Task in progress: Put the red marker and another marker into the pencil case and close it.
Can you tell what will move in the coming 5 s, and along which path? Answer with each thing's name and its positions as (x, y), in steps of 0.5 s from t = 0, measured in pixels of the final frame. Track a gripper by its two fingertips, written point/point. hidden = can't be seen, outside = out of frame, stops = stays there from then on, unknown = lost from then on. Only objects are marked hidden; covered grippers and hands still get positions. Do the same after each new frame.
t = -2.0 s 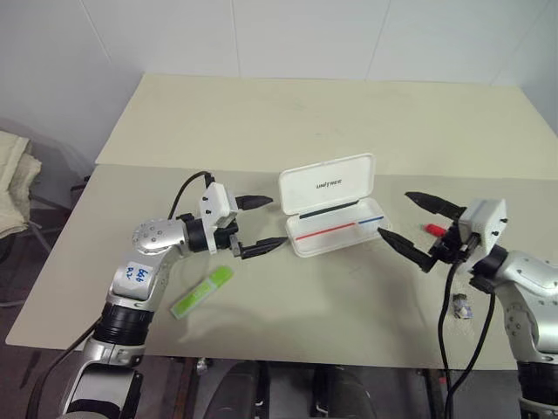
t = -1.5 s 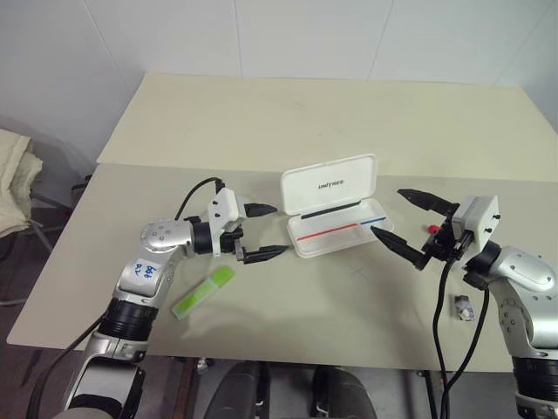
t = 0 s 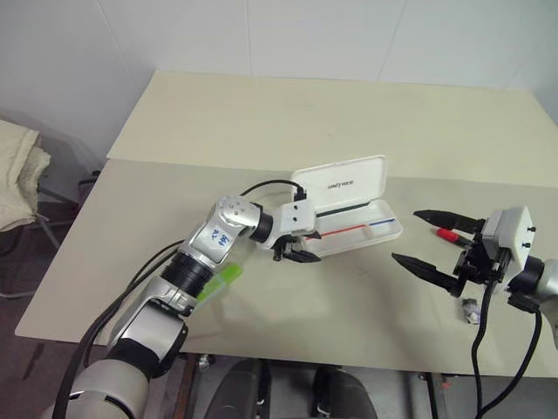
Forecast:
white pencil case: (344, 206) (347, 206) (349, 208) (357, 211) (359, 227) (349, 224) (348, 228) (355, 237) (357, 237) (356, 225) (355, 222)
red-capped black marker: (467, 244) (469, 244) (468, 244) (468, 244) (457, 240) stops
green highlighter: (210, 289) (211, 288) (210, 289) (211, 289) (202, 294) (199, 296) (199, 296) hidden hidden hidden (205, 292)
small eraser in printed sleeve: (472, 311) (474, 311) (473, 311) (473, 311) (464, 306) stops
left gripper: (322, 237)/(321, 259) (328, 242)/(326, 264) (328, 250)/(326, 268) (326, 252)/(325, 261) (313, 262)/(312, 269) (309, 264)/(309, 271) (310, 267)/(312, 282) (315, 267)/(321, 300) (320, 263)/(329, 299) (350, 237)/(359, 277) (336, 239)/(344, 279)
right gripper: (413, 213)/(391, 254) (417, 210)/(392, 251) (418, 208)/(392, 249) (417, 209)/(392, 250) (416, 207)/(392, 248) (412, 208)/(388, 250) (402, 212)/(380, 252) (392, 213)/(371, 252) (391, 211)/(369, 251) (385, 209)/(364, 249) (389, 209)/(370, 250)

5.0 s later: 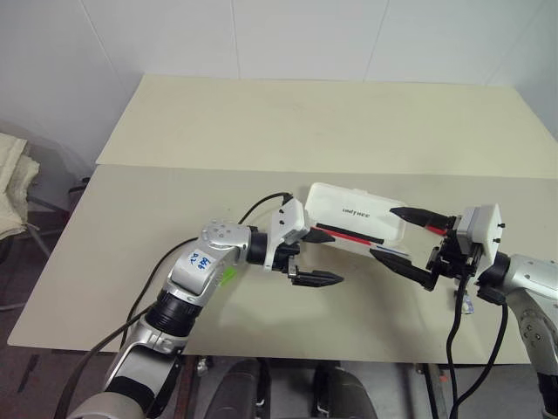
white pencil case: (355, 222) (356, 223) (357, 223) (352, 221) (347, 219) (342, 218) (346, 220) (349, 226) stops
red-capped black marker: (457, 238) (456, 237) (456, 236) (450, 239) (443, 243) (436, 242) (429, 226) (402, 217) (378, 219) (361, 228) (344, 237)
small eraser in printed sleeve: (464, 302) (463, 301) (464, 300) (459, 296) (454, 292) (451, 289) (454, 291) stops
left gripper: (336, 239)/(344, 279) (333, 212)/(341, 252) (324, 186)/(332, 224) (323, 183)/(331, 224) (322, 181)/(329, 223) (322, 180)/(329, 223) (328, 185)/(337, 225) (329, 209)/(336, 250) (327, 225)/(333, 267) (322, 230)/(330, 271) (317, 234)/(327, 276)
right gripper: (389, 209)/(370, 250) (426, 203)/(402, 241) (466, 198)/(439, 231) (451, 214)/(434, 237) (436, 230)/(430, 243) (424, 235)/(424, 242) (418, 218)/(417, 227) (391, 208)/(390, 220) (367, 211)/(365, 223) (351, 220)/(349, 232) (335, 230)/(333, 241)

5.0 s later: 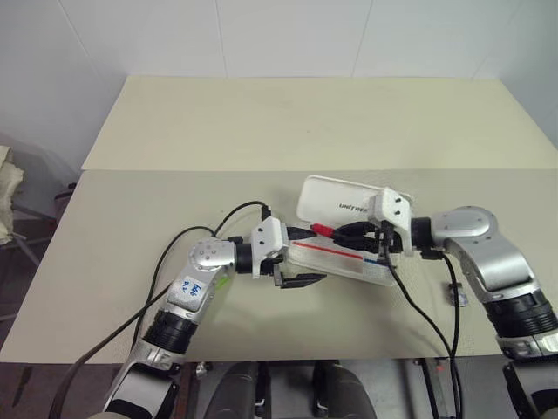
white pencil case: (350, 230) (348, 231) (347, 234) (343, 235) (343, 235) stops
red-capped black marker: (344, 237) (341, 238) (340, 240) (337, 240) (337, 241) (336, 240) stops
green highlighter: (201, 295) (200, 296) (200, 297) (196, 300) (197, 299) (199, 298) (201, 285) (224, 249) (266, 256) (304, 252) (324, 263)
small eraser in printed sleeve: (458, 294) (459, 295) (459, 295) (455, 293) (455, 294) (454, 292) (449, 288) stops
left gripper: (317, 234)/(327, 276) (303, 234)/(315, 274) (293, 232)/(305, 273) (257, 237)/(276, 273) (194, 264)/(224, 292) (190, 278)/(215, 300) (206, 271)/(216, 281) (229, 237)/(240, 250) (273, 245)/(278, 262) (313, 242)/(316, 260) (334, 254)/(333, 272)
right gripper: (335, 230)/(333, 241) (329, 222)/(327, 245) (327, 212)/(322, 248) (327, 214)/(326, 256) (330, 208)/(333, 258) (326, 204)/(330, 255) (328, 207)/(332, 258) (327, 208)/(329, 258) (347, 221)/(344, 271) (382, 235)/(373, 286) (392, 237)/(375, 288)

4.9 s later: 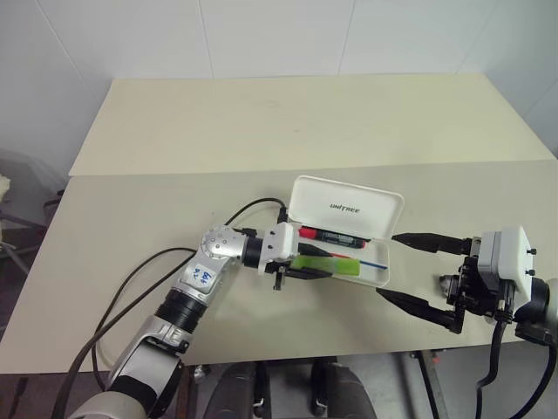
small eraser in printed sleeve: (449, 287) (450, 287) (450, 287) (450, 287) (449, 287) (449, 287) (448, 286) (443, 285) (426, 256) (405, 256) (383, 257)
left gripper: (334, 256)/(333, 274) (333, 247)/(333, 264) (329, 244)/(328, 267) (332, 234)/(330, 279) (321, 229)/(324, 276) (293, 220)/(300, 265) (279, 211)/(288, 255) (281, 208)/(289, 253) (282, 206)/(291, 252) (280, 211)/(290, 257) (279, 217)/(289, 262)
right gripper: (391, 237)/(376, 289) (392, 236)/(372, 285) (392, 232)/(370, 281) (395, 233)/(371, 279) (409, 240)/(380, 276) (458, 247)/(415, 263) (467, 276)/(422, 281) (447, 285)/(431, 286) (433, 256)/(419, 259) (411, 255)/(400, 261) (389, 254)/(380, 262)

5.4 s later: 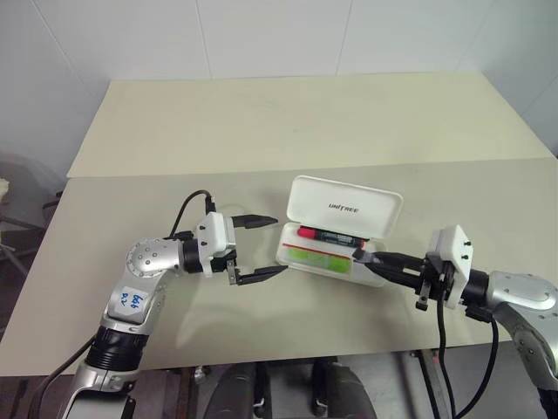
white pencil case: (337, 231) (337, 231) (337, 231) (337, 231) (337, 231) (337, 231) (337, 231) (337, 231) (339, 238) (341, 245) (343, 253)
green highlighter: (317, 259) (317, 259) (317, 259) (317, 259) (317, 259) (317, 259) (317, 259) (317, 259) (321, 262) (324, 265) (326, 266)
small eraser in printed sleeve: (365, 258) (365, 267) (365, 270) (365, 271) (365, 271) (365, 271) (365, 271) (365, 271) (369, 274) (373, 277) (375, 278)
left gripper: (278, 221)/(289, 266) (278, 221)/(288, 266) (278, 219)/(288, 264) (276, 215)/(287, 260) (264, 215)/(271, 245) (256, 218)/(257, 228) (246, 196)/(247, 198) (273, 184)/(274, 187) (284, 193)/(284, 195) (295, 201)/(295, 204) (305, 214)/(305, 216)
right gripper: (371, 253)/(364, 264) (369, 262)/(364, 274) (368, 254)/(363, 278) (369, 234)/(360, 271) (380, 222)/(367, 261) (395, 212)/(377, 252) (398, 207)/(378, 246) (396, 206)/(377, 246) (409, 201)/(387, 240) (421, 195)/(398, 233) (428, 189)/(403, 227)

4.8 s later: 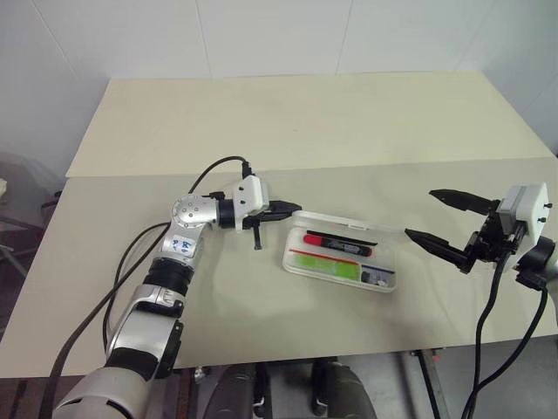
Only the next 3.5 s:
left gripper: (302, 206)/(302, 209) (309, 228)/(309, 231) (314, 253)/(314, 256) (318, 254)/(318, 257) (323, 259)/(322, 262) (315, 247)/(315, 250) (290, 225)/(295, 242) (260, 202)/(272, 238)
right gripper: (429, 192)/(405, 230) (427, 180)/(399, 218) (425, 165)/(394, 204) (416, 173)/(385, 210) (407, 180)/(376, 214) (393, 177)/(366, 212) (392, 186)/(369, 223) (402, 196)/(381, 233)

